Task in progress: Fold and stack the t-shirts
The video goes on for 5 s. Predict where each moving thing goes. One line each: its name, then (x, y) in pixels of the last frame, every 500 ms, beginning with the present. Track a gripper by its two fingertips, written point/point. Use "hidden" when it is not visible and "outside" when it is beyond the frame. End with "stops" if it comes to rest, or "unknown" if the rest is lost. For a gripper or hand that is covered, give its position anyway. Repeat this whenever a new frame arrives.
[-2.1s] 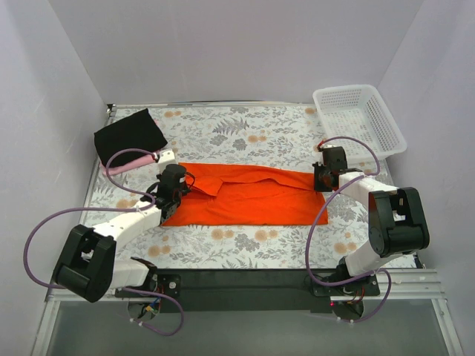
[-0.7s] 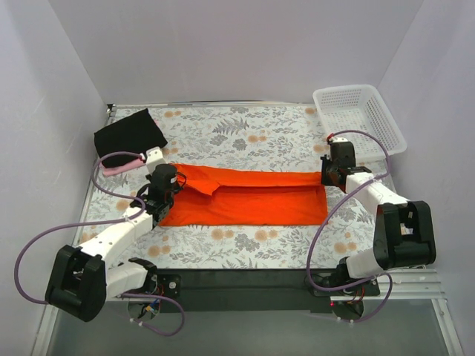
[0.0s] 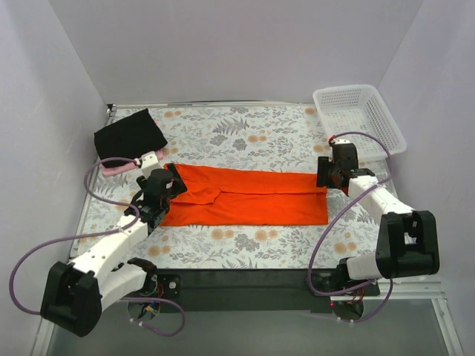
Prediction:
robot's left gripper: (160, 187)/(179, 179) (158, 188)/(175, 180) (161, 181)/(175, 174) (168, 177)/(170, 176) (162, 180)/(168, 176) (156, 175)/(170, 166) (162, 169)/(171, 164) (165, 168)/(167, 167) (157, 170)/(165, 165) (153, 166)/(165, 158) (173, 179)/(188, 171)
robot's right gripper: (320, 182)/(335, 182) (317, 181)/(333, 181) (313, 180)/(328, 180) (312, 181)/(326, 180) (309, 182)/(323, 181) (299, 179)/(313, 177) (297, 182)/(311, 180) (298, 179)/(312, 177) (302, 177)/(316, 176) (303, 178)/(316, 177) (299, 173)/(313, 171)

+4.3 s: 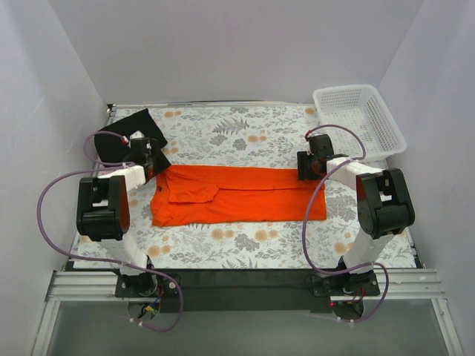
orange t-shirt: (237, 194) (239, 193) (240, 192) (241, 190) (242, 184) (240, 185) (238, 191) stops
robot's left gripper: (156, 170)/(167, 163) (166, 165)/(180, 157) (175, 191)/(190, 183) (181, 187)/(196, 179) (190, 168)/(205, 161) (198, 152)/(213, 146) (206, 145)/(221, 141) (197, 124)/(215, 119) (189, 174)/(207, 168) (195, 173)/(212, 166) (201, 160)/(218, 155)
robot's right gripper: (302, 177)/(316, 176) (300, 172)/(314, 170) (297, 180)/(311, 178) (294, 188)/(307, 186) (287, 194)/(301, 190) (274, 208)/(287, 203) (255, 233)/(266, 225) (237, 182)/(251, 173) (243, 171)/(256, 164) (242, 175)/(252, 169) (244, 177)/(253, 171)

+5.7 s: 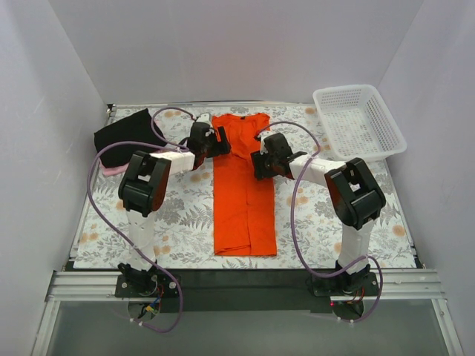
orange t-shirt: (243, 185) (246, 182) (246, 182) (246, 182) (246, 182) (246, 182) (246, 182) (246, 182) (246, 177) (245, 172) (244, 167)
robot's left gripper: (214, 151)/(231, 147) (214, 151)/(232, 148) (208, 158)/(228, 156) (206, 212)/(226, 210) (212, 233)/(233, 232) (218, 243)/(237, 241) (223, 250)/(239, 248) (227, 254)/(230, 253) (227, 253)/(230, 253) (220, 238)/(223, 238) (221, 215)/(224, 215)
robot's right gripper: (256, 175)/(267, 172) (257, 174)/(270, 169) (255, 181)/(272, 174) (268, 212)/(286, 205) (273, 231)/(290, 225) (270, 242)/(287, 236) (271, 249)/(286, 244) (277, 248)/(281, 247) (278, 245)/(280, 245) (270, 224)/(272, 223) (270, 204)/(272, 203)

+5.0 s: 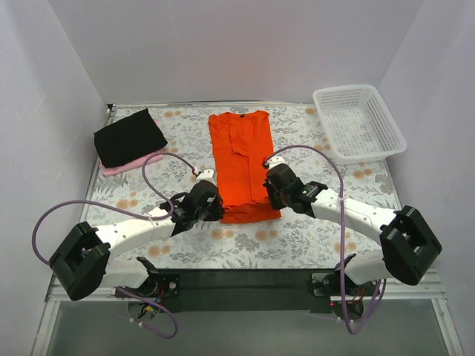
orange t-shirt: (244, 167) (243, 162) (243, 159) stops
robot's left gripper: (222, 211)/(224, 210) (221, 193)/(223, 193) (217, 180)/(219, 180) (218, 176)/(220, 175) (217, 174)/(220, 173) (208, 156)/(231, 154) (215, 172)/(236, 168) (211, 195)/(232, 191) (212, 199)/(229, 195) (218, 202)/(229, 200) (220, 202)/(224, 201)
robot's right gripper: (271, 200)/(273, 200) (268, 179)/(270, 178) (266, 170)/(268, 170) (268, 167)/(270, 166) (265, 165)/(269, 163) (256, 156)/(276, 149) (256, 168)/(274, 161) (267, 186)/(285, 180) (269, 191)/(288, 186) (273, 198)/(285, 194) (272, 197)/(279, 195)

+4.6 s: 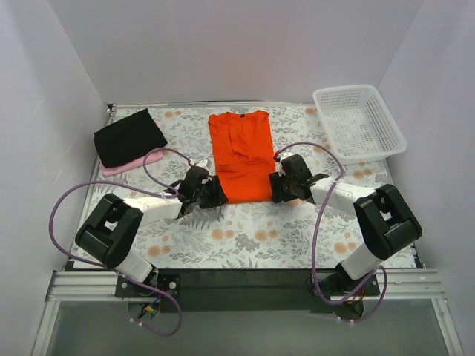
orange t-shirt: (243, 157) (243, 158) (243, 164) (243, 182) (242, 182) (242, 176) (243, 170) (243, 166) (243, 163) stops
robot's left gripper: (218, 202)/(228, 200) (221, 202)/(224, 201) (221, 206)/(224, 206) (219, 233)/(221, 232) (227, 216)/(230, 216) (216, 184)/(219, 184) (213, 176)/(216, 175) (215, 162)/(217, 161) (212, 160)/(215, 160) (210, 151)/(217, 150) (197, 139)/(219, 133)
robot's right gripper: (273, 197)/(283, 195) (273, 197)/(277, 196) (274, 203)/(275, 202) (275, 228)/(277, 227) (270, 206)/(272, 205) (268, 170)/(270, 169) (265, 158)/(267, 157) (266, 143)/(268, 142) (262, 146)/(264, 145) (258, 136)/(266, 134) (256, 136)/(279, 130)

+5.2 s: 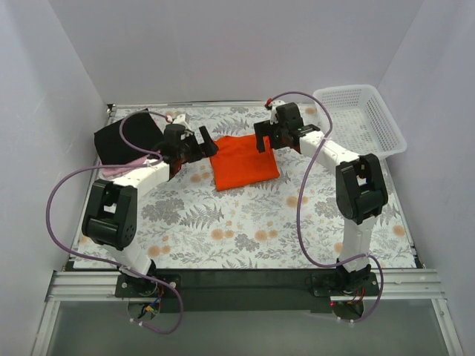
orange t-shirt: (243, 162) (243, 162) (243, 162) (243, 160) (246, 159) (249, 160) (225, 151) (197, 135) (167, 115) (150, 117) (137, 117)
robot's left gripper: (196, 154)/(218, 148) (205, 175)/(223, 167) (211, 174)/(228, 165) (222, 168)/(237, 160) (234, 166)/(245, 160) (239, 168)/(241, 168) (212, 156)/(215, 155) (190, 128)/(193, 127) (160, 103)/(163, 102) (137, 101)/(139, 100) (123, 111)/(126, 110)
robot's right gripper: (257, 147)/(280, 141) (258, 165)/(279, 159) (257, 169)/(278, 163) (255, 169)/(276, 163) (254, 169)/(275, 163) (254, 172)/(275, 165) (258, 181)/(279, 173) (260, 184)/(281, 176) (260, 183)/(281, 175) stops

